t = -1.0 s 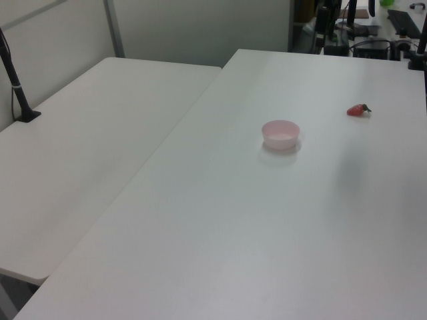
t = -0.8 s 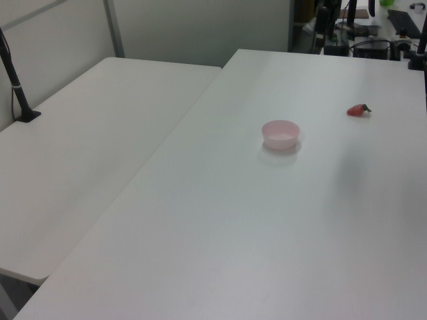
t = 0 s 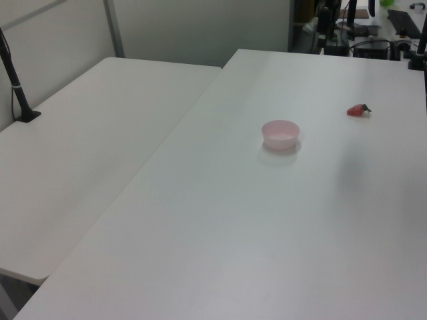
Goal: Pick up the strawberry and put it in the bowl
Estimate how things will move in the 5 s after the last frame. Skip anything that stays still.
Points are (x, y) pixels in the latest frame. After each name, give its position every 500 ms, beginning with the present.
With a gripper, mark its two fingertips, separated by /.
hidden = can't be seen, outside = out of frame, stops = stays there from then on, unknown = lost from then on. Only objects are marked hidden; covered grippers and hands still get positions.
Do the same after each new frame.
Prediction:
red strawberry: (358, 110) (358, 110) (358, 110) (358, 110) (358, 110) (355, 111) (339, 97) (299, 100) (282, 125) (275, 133) (279, 137)
gripper: (329, 36)/(322, 47) (358, 32)/(357, 43) (371, 60)/(365, 72) (363, 88)/(358, 101) (359, 107)/(354, 120) (352, 114)/(350, 120) (334, 99)/(331, 104) (295, 101)/(290, 105) (280, 125)/(274, 130) (279, 120)/(265, 130) (300, 76)/(284, 84)

